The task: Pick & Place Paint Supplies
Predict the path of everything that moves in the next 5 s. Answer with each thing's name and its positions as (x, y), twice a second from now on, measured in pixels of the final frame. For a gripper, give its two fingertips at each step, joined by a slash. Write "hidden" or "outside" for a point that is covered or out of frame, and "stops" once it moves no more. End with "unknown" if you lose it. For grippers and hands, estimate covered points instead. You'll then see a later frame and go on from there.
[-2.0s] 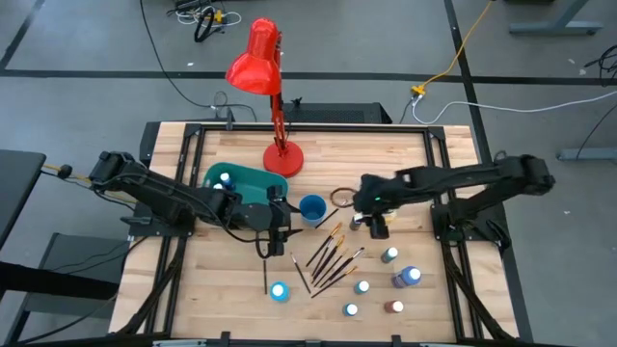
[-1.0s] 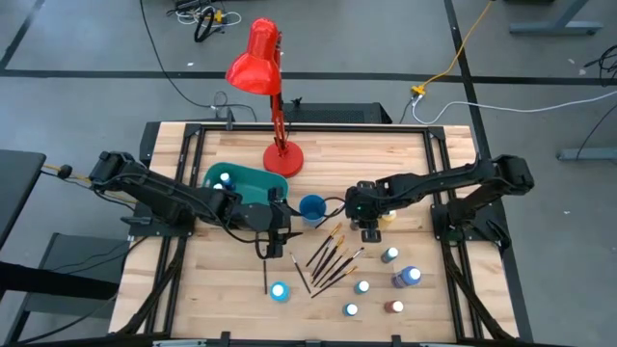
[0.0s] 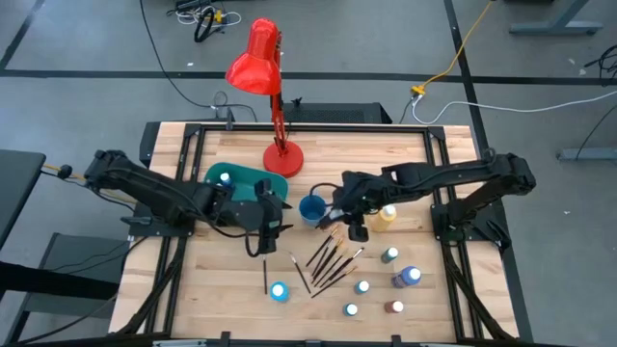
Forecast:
dark paint bottle with white cap: (331, 218) (316, 212) (315, 211) (314, 210) (314, 209) (304, 206) (282, 200) (261, 193) (255, 190) (259, 190) (263, 191)
robot's left gripper: (291, 206)/(293, 224) (299, 208)/(301, 225) (316, 201)/(320, 219) (318, 198)/(322, 213) (319, 200)/(322, 212) (305, 198)/(310, 209) (267, 190)/(275, 199) (251, 181)/(261, 186) (254, 180)/(263, 183) (260, 184)/(269, 188) (261, 185)/(271, 189)
robot's right gripper: (332, 218)/(332, 209) (319, 212)/(318, 203) (318, 212)/(317, 202) (315, 211)/(314, 201) (315, 212)/(314, 201) (318, 202)/(318, 185) stops

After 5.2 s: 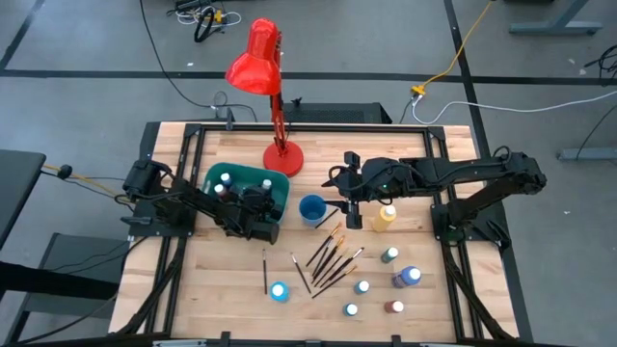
dark paint bottle with white cap: (265, 191) (271, 189) hidden (277, 213) (275, 216) (275, 218) hidden hidden (279, 191) (272, 196) (271, 199)
robot's left gripper: (261, 185)/(272, 189) (264, 184)/(275, 189) (276, 183)/(286, 190) (282, 186)/(280, 199) (271, 201)/(268, 213) (272, 209)/(269, 220) (268, 216)/(265, 225) (274, 206)/(272, 213) (272, 187)/(272, 196) (268, 190)/(271, 198) (269, 195)/(273, 203)
robot's right gripper: (322, 201)/(322, 186) (322, 201)/(322, 186) (322, 201)/(322, 186) (322, 201)/(322, 186) (323, 202)/(323, 186) (327, 203)/(326, 188) (327, 204)/(327, 188) (327, 204)/(327, 188) (328, 204)/(327, 188) (328, 204)/(327, 188) (301, 205)/(301, 190)

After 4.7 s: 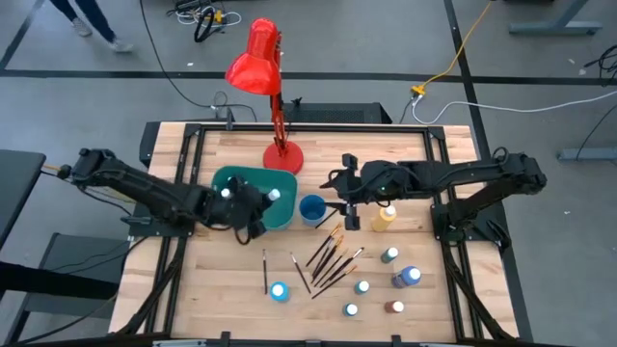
dark paint bottle with white cap: (269, 199) (272, 199) (276, 199) (280, 199) (283, 199) (284, 201) (284, 201) (284, 200) (284, 200) (287, 204) (291, 209)
robot's left gripper: (268, 195)/(272, 204) (268, 194)/(273, 203) (269, 194)/(274, 203) (281, 194)/(286, 203) (284, 192)/(289, 200) (284, 196)/(290, 205) (285, 196)/(291, 205) (286, 195)/(293, 209) (277, 194)/(288, 211) (279, 192)/(290, 211) (282, 197)/(293, 213)
robot's right gripper: (319, 203)/(319, 187) (288, 209)/(288, 194) (275, 199)/(275, 186) (276, 200)/(275, 186) (276, 201)/(276, 190) (277, 207)/(275, 192) (277, 205)/(276, 193) (277, 205)/(276, 194) (277, 203)/(276, 192) (281, 211)/(280, 200) (286, 201)/(288, 190)

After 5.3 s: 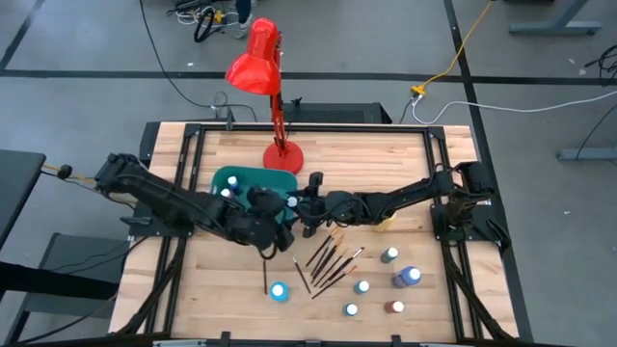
dark paint bottle with white cap: (291, 206) hidden hidden hidden hidden hidden hidden (280, 200) hidden hidden hidden
robot's left gripper: (289, 201)/(299, 216) (290, 194)/(301, 206) (289, 192)/(299, 203) (289, 198)/(296, 204) (286, 196)/(295, 206) (288, 196)/(295, 203) (289, 197)/(295, 203) (282, 195)/(287, 201) (259, 194)/(265, 199) (250, 192)/(255, 198) (249, 188)/(253, 194)
robot's right gripper: (285, 203)/(287, 193) (286, 205)/(287, 194) (285, 205)/(287, 194) (285, 207)/(286, 196) (283, 209)/(284, 198) (283, 208)/(284, 197) (283, 208)/(284, 195) (285, 210)/(288, 196) (288, 217)/(291, 202) (282, 236)/(283, 220) (283, 235)/(284, 219)

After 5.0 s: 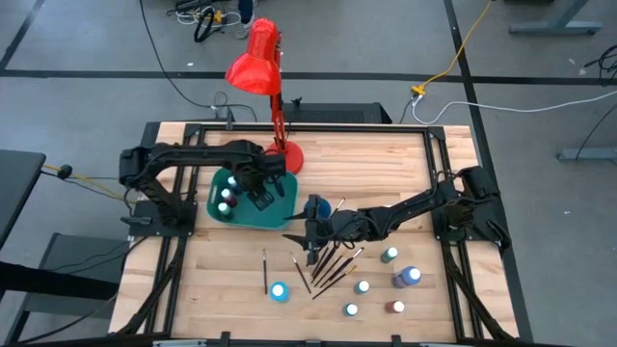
robot's left gripper: (249, 188)/(253, 194) (248, 182)/(253, 188) (243, 185)/(248, 191) (239, 177)/(247, 187) (242, 173)/(248, 183) (252, 178)/(258, 189) (282, 201)/(286, 215) (284, 205)/(288, 218) stops
robot's right gripper: (283, 235)/(284, 219) (284, 235)/(284, 220) (284, 235)/(284, 220) (284, 235)/(284, 220) (294, 233)/(295, 217) (321, 240)/(320, 223) (373, 260)/(369, 245) (391, 261)/(392, 250) (391, 263)/(392, 250) (394, 261)/(396, 248) (391, 256)/(392, 242)

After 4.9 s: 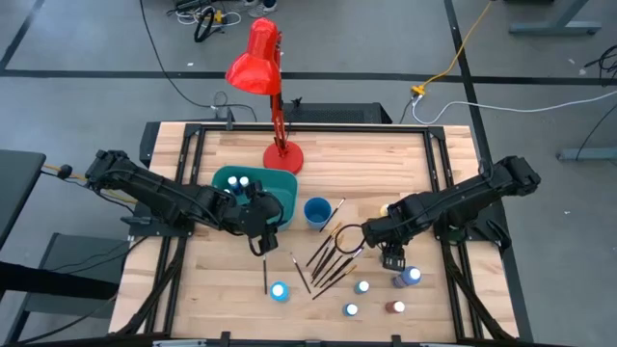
robot's right gripper: (388, 254)/(390, 241) (392, 255)/(394, 242) (389, 257)/(391, 244) (387, 255)/(389, 241) (389, 256)/(391, 242) (388, 256)/(389, 242) (388, 259)/(389, 242) (390, 255)/(391, 239) (389, 258)/(390, 244) (391, 268)/(392, 254) (386, 266)/(386, 252)

